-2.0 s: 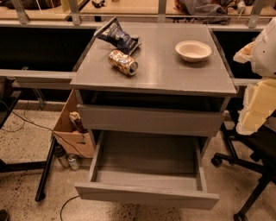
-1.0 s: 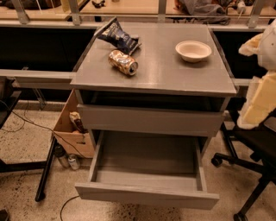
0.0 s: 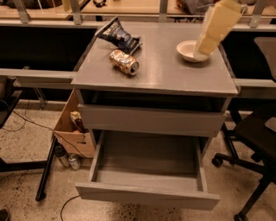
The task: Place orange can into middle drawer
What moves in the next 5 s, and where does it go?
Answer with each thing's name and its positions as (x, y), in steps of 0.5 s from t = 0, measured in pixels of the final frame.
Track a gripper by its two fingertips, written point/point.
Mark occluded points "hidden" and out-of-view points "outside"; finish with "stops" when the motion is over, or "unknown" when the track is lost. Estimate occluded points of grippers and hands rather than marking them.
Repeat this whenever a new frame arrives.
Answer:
robot gripper with yellow fingers: (199, 58)/(205, 5) (148, 36)/(162, 1) (111, 29)/(129, 0) (100, 32)/(116, 1) (93, 41)/(111, 12) (92, 57)/(112, 29) (94, 70)/(116, 42) (96, 76)/(119, 48) (96, 79)/(120, 51) (97, 79)/(118, 51) (100, 77)/(116, 52)

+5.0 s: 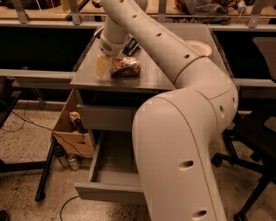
orange can: (125, 66) (125, 65) (122, 63) (118, 62) stops
robot gripper with yellow fingers: (100, 77)/(116, 52) (103, 69)/(112, 55) (103, 64)/(108, 57) (103, 62)/(108, 54) (99, 63)/(110, 50) (93, 67)/(114, 45) (87, 70)/(113, 41) (86, 74)/(110, 44) (85, 78)/(107, 47) (88, 79)/(108, 48) (90, 80)/(111, 49)

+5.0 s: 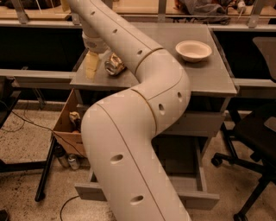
orange can: (118, 62) (118, 62) (118, 62) (117, 62) (117, 61) (119, 61) (123, 61) (121, 57) (117, 56) (112, 60) (103, 63)
robot gripper with yellow fingers: (90, 80)/(111, 49) (96, 80)/(116, 49) (99, 81)/(119, 50) (101, 82)/(120, 51) (102, 84)/(121, 53) (106, 80)/(120, 54) (112, 73)/(118, 56) (106, 68)/(113, 50) (100, 66)/(108, 48) (93, 69)/(103, 52) (82, 71)/(96, 55)

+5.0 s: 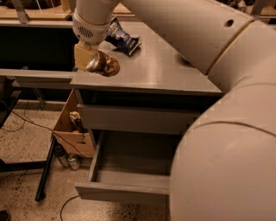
orange can: (103, 63) (93, 79) (88, 100) (99, 139) (114, 161) (117, 159) stops
robot gripper with yellow fingers: (82, 71)/(96, 55) (74, 84)/(88, 69) (71, 93)/(82, 82) (70, 99)/(77, 92) (73, 100)/(78, 94) (75, 100)/(80, 94) (77, 99)/(82, 93) (79, 100)/(84, 94) (82, 101)/(87, 95) (86, 98)/(91, 92) (89, 96)/(94, 90)

